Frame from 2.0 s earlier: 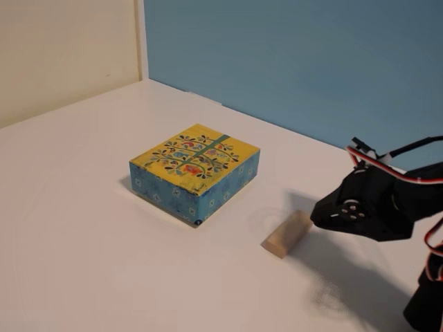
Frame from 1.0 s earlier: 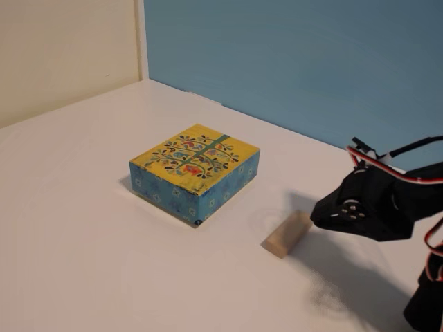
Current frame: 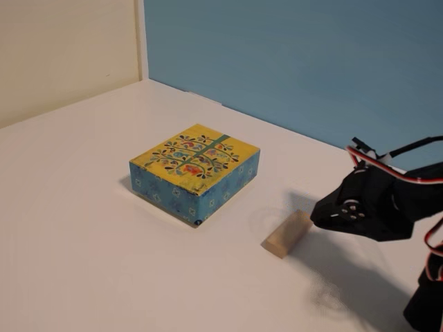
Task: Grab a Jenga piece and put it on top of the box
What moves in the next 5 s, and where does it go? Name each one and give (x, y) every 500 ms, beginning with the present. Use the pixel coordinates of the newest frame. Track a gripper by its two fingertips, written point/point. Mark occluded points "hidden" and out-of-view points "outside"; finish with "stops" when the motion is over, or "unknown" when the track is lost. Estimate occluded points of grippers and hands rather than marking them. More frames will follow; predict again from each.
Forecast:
gripper: (316, 223)/(316, 223) (316, 223)/(316, 223) (316, 223)/(316, 223) (324, 234)/(316, 227) (338, 243)/(314, 224) (324, 218)/(297, 191) (319, 195)/(293, 165) (311, 227)/(277, 208) (297, 208)/(259, 190) (302, 222)/(256, 209) (317, 223)/(270, 210)

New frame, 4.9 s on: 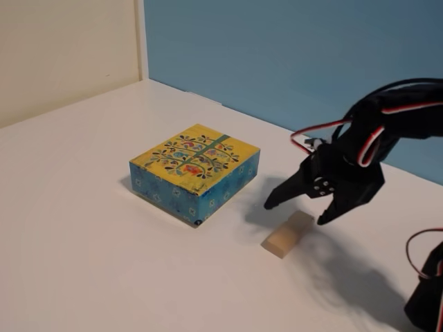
wooden Jenga block: (287, 234) (287, 234) (287, 234) (287, 234) (288, 233) (289, 233) (289, 233) (291, 234) (296, 237) (298, 238) (295, 214)
gripper: (316, 222)/(269, 210) (319, 229)/(272, 217) (316, 231)/(283, 221) (311, 232)/(288, 225) (311, 230)/(288, 224) (315, 234)/(278, 223) (318, 231)/(281, 220) (310, 237)/(274, 227) (308, 237)/(282, 231) (307, 237)/(293, 234) (304, 222)/(290, 217)

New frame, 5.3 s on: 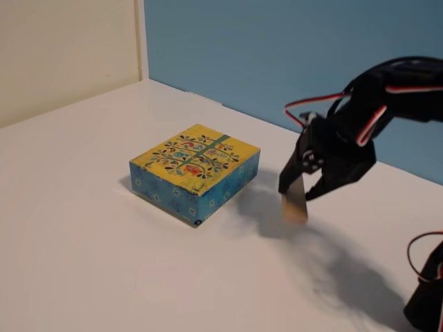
wooden Jenga block: (293, 196) (281, 156) (257, 131) (224, 127) (215, 134) (206, 141) (197, 148) (200, 149) (201, 152) (199, 157) (199, 158)
gripper: (301, 199)/(287, 194) (289, 156)/(276, 148) (264, 131)/(250, 122) (233, 128)/(219, 119) (214, 152)/(201, 145) (208, 156)/(194, 149) (205, 149)/(193, 143) (209, 152)/(196, 146) (209, 153)/(195, 146) (209, 158)/(191, 150) (209, 158)/(185, 147)

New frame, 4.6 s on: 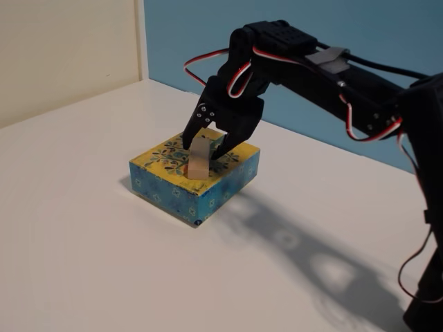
gripper: (209, 158)/(190, 150) (209, 158)/(183, 147) (218, 155)/(187, 141) (226, 126)/(193, 108) (255, 118)/(232, 106) (279, 113)/(274, 111) (295, 135)/(292, 133) (308, 153)/(306, 151) (320, 173)/(319, 172) (322, 189)/(322, 189) (335, 222)/(335, 222)

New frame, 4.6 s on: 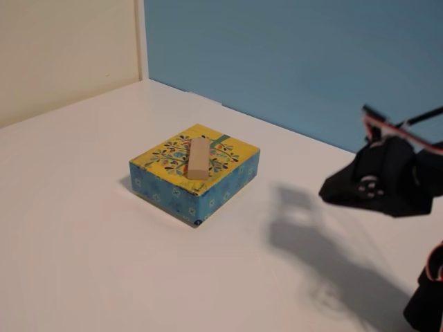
gripper: (324, 199)/(324, 199) (335, 223)/(335, 223) (337, 222)/(337, 222) (336, 222)/(336, 222) (336, 222)/(336, 222) (334, 223)/(334, 223) (334, 223)/(334, 223) (334, 223)/(334, 223) (335, 218)/(335, 218) stops

